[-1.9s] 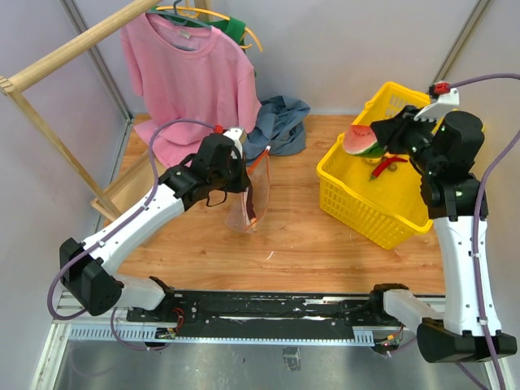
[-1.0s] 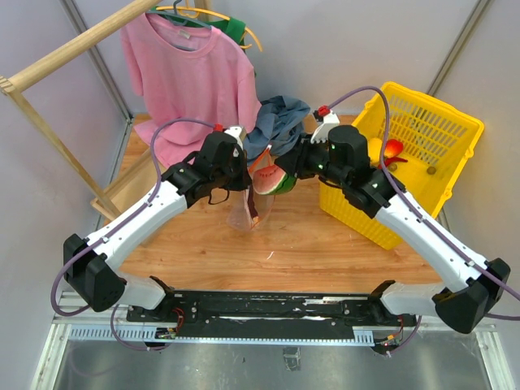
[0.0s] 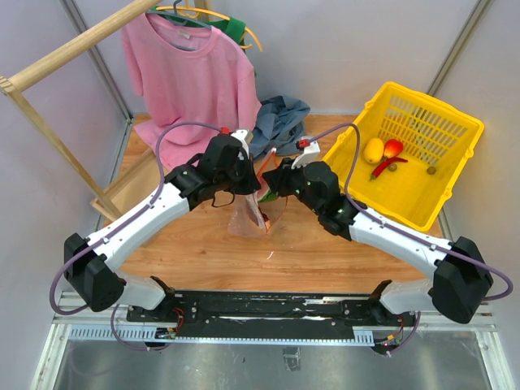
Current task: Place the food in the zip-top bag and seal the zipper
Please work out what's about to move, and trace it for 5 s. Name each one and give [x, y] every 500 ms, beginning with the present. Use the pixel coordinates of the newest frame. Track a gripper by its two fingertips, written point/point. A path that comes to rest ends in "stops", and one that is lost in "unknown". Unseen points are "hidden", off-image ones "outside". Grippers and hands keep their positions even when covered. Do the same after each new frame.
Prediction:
yellow lemon: [374, 151] [374, 151] [374, 151] hidden [374, 151] [374, 151] [373, 151] [375, 150] [384, 136] [384, 128] [330, 139]
dark purple and orange food piece: [262, 215] [263, 216] [258, 217] [252, 214] stops
small brown ball: [392, 167] [392, 167] [392, 167] hidden [392, 167] [392, 167] [401, 174] hidden [417, 186] [417, 186] hidden
robot's left gripper: [261, 186]/[261, 186] [261, 187]/[261, 187] [255, 184]/[255, 184] [250, 182]/[250, 182] stops
robot's right gripper: [265, 173]/[268, 173] [256, 173]/[272, 169] [261, 174]/[280, 164] [322, 141]/[350, 135] [380, 140]/[404, 149] [376, 145]/[394, 155] [366, 149]/[382, 160] [366, 149]/[377, 157] [375, 138]/[387, 146] [381, 133]/[395, 141] [330, 146]/[345, 147]

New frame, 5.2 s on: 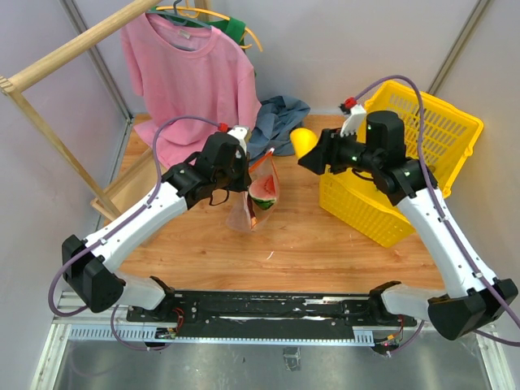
clear zip-top bag with orange zipper: [254, 195] [255, 194] [255, 195] [261, 200] [262, 201] [262, 203] [264, 200] [261, 194] [254, 202] [249, 200] [249, 198]
watermelon slice: [262, 192] [264, 192] [265, 193] [269, 197] [270, 201] [271, 205] [269, 202] [260, 194] [256, 204] [252, 201] [252, 198]
yellow lemon: [305, 144] [285, 168] [276, 190] [274, 185] [271, 188] [269, 191] [263, 188] [247, 183] [244, 188] [245, 184] [246, 181]
dark purple and orange food piece: [251, 210] [253, 210] [255, 211] [267, 215] [265, 218] [263, 220] [262, 219] [255, 214] [249, 218] [242, 216] [240, 214]
robot's left gripper: [251, 180]/[251, 180] [253, 178]/[253, 178] [258, 182]/[258, 182] [263, 186]/[263, 186] [263, 190]/[263, 190] [261, 188]/[261, 188] [253, 189]/[253, 189] [242, 183]/[242, 183] [240, 187]/[240, 187] [238, 181]/[238, 181] [240, 179]/[240, 179]
robot's right gripper: [300, 161]/[313, 158] [272, 191]/[284, 186] [271, 201]/[285, 198] [264, 192]/[283, 189] [268, 187]/[289, 183] [282, 203]/[297, 200] [279, 190]/[279, 190] [283, 183]/[283, 183] [282, 190]/[286, 188] [311, 162]/[332, 159] [374, 145]/[400, 151]

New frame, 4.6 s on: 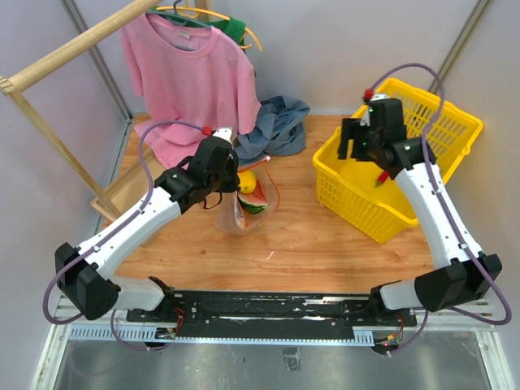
red-orange fruit: hidden [390, 148] [390, 148] [389, 148] [388, 146] [390, 143] [400, 128] [364, 122] [294, 152] [266, 174] [256, 185]
robot's right gripper: [338, 151]/[363, 151] [380, 146]/[405, 154] [384, 144]/[408, 153] [379, 142]/[401, 153] [382, 142]/[395, 148] [382, 145]/[395, 151] [393, 124]/[408, 130] [358, 122]/[375, 124] [285, 158]/[300, 152] [258, 181]/[272, 173] [248, 192]/[262, 185]

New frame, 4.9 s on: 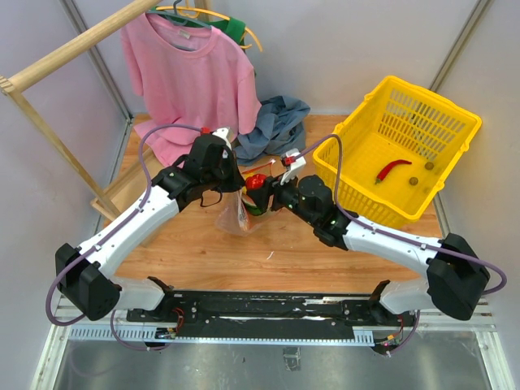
clear zip-top bag with orange zipper: [246, 201] [246, 201] [245, 202] [257, 200] [263, 199] [255, 202] [243, 207] [245, 205] stops
watermelon slice: [253, 202] [254, 203] [255, 205] [263, 209] [267, 209] [259, 207] [250, 209] stops
yellow lemon: [249, 184] [250, 184] [250, 184] [262, 186] [265, 187] [252, 187] [243, 186] [247, 184] stops
red-orange fruit: [257, 184] [254, 194] [253, 203] [258, 202] [260, 200] [252, 200] [244, 199] stops
red chili pepper: [392, 167] [392, 167] [392, 167] [392, 167] [392, 167] [392, 167] [392, 167] [392, 167] [392, 167] [391, 167] [394, 156]
dark purple and orange food piece: [244, 217] [244, 218] [242, 219] [256, 224] [263, 227] [252, 224] [236, 220] stops
robot's right gripper: [249, 190]/[263, 184] [249, 194]/[268, 185] [269, 197]/[289, 189] [272, 196]/[272, 196] [277, 173]/[278, 173] [287, 176]/[291, 174] [324, 151]/[346, 147] [373, 146]/[402, 151] [383, 162]/[404, 170] [380, 171]/[389, 176] [381, 169]/[386, 171]

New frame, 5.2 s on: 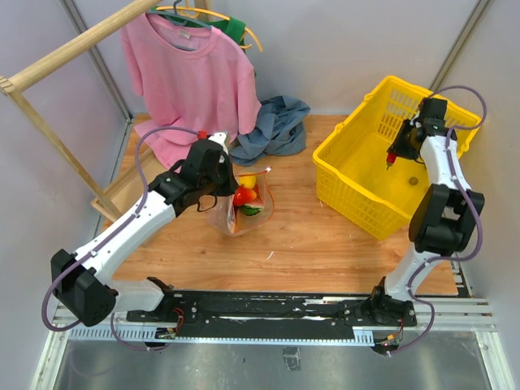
clear zip-top bag with orange zipper: [241, 202] [241, 202] [241, 202] [242, 202] [243, 205] [252, 208] [249, 211] [249, 210] [255, 209] [274, 207] [287, 221]
watermelon slice: [250, 206] [250, 206] [251, 205] [251, 206] [253, 208] [258, 209] [255, 212] [255, 212] [261, 211] [278, 210] [290, 209]
yellow lemon: [246, 180] [246, 180] [247, 180] [247, 180] [249, 187] [253, 189] [256, 189] [256, 189] [257, 190] [261, 191] hidden
red-orange fruit: [244, 196] [244, 196] [245, 196] [246, 196] [247, 199] [253, 201] [253, 203] [253, 202] [257, 202] [269, 203] [278, 218]
red chili pepper: [398, 147] [371, 135] [291, 174] [264, 216] [259, 201] [262, 205] [264, 211] [264, 211] [268, 207] [279, 197] [285, 203]
dark purple and orange food piece: [233, 219] [233, 219] [236, 219] [236, 219] [237, 223] [250, 225] [245, 227] [245, 227] [254, 227] [280, 226] [302, 229]
robot's left gripper: [237, 185]/[237, 185] [236, 184]/[236, 184] [238, 183]/[238, 183] [240, 184]/[240, 184] [243, 191]/[243, 191] [248, 192]/[248, 192] [248, 192]/[248, 192] [248, 192]/[248, 192] [248, 192]/[248, 192] [263, 200]/[263, 200] [265, 204]/[278, 207]
robot's right gripper: [389, 151]/[394, 154] [363, 141]/[369, 142] [289, 184]/[294, 182] [264, 228]/[267, 225] [258, 209]/[263, 207] [257, 200]/[265, 199] [266, 193]/[286, 187] [278, 210]/[293, 206] [277, 207]/[277, 207] [274, 171]/[274, 171] [286, 188]/[286, 188]

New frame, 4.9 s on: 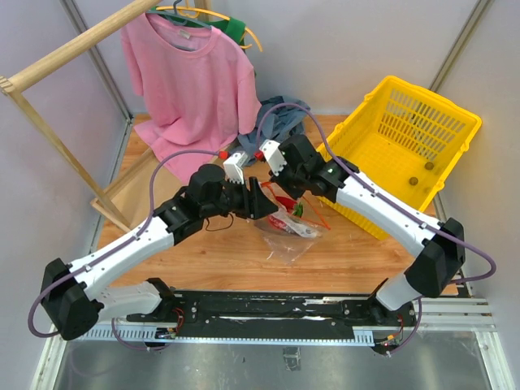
clear zip-top bag with orange zipper: [288, 222] [284, 215] [285, 211] [284, 210] [278, 214] [272, 221] [272, 222] [272, 221] [271, 217] [264, 210] [253, 206]
watermelon slice: [291, 209] [283, 207] [284, 203] [282, 203] [278, 205] [268, 212] [269, 214] [269, 213] [266, 211] [260, 203] [251, 200]
yellow lemon: hidden [254, 215] [256, 208] [255, 210] [248, 214] [238, 218] [240, 222] [239, 222] [238, 217] [233, 208] [224, 207]
red-orange fruit: [278, 218] [277, 219] [279, 214] [276, 214] [272, 217] [262, 222] [265, 224] [264, 224] [262, 219] [256, 209] [247, 206]
red chili pepper: [286, 203] [280, 202] [279, 197] [275, 197] [272, 201] [263, 210] [265, 212] [264, 212] [262, 207] [255, 198] [246, 193]
dark purple and orange food piece: [301, 230] [306, 224] [305, 223] [302, 223] [300, 225] [292, 232] [295, 231] [294, 231] [291, 224] [282, 218] [271, 211]
robot's left gripper: [267, 206]/[278, 208] [236, 179]/[256, 189] [238, 183]/[254, 208] [256, 178]/[261, 200] [261, 198]/[261, 198] [259, 202]/[259, 202] [259, 204]/[259, 204] [258, 204]/[258, 204] [258, 195]/[258, 195] [243, 183]/[243, 183] [226, 176]/[226, 176]
robot's right gripper: [286, 188]/[286, 188] [288, 180]/[289, 180] [289, 182]/[289, 182] [282, 185]/[283, 184] [280, 189]/[282, 185] [262, 204]/[265, 184] [253, 201]/[253, 194] [251, 199]/[251, 197] [265, 196]/[266, 195] [287, 202]/[287, 201] [306, 203]/[307, 202]

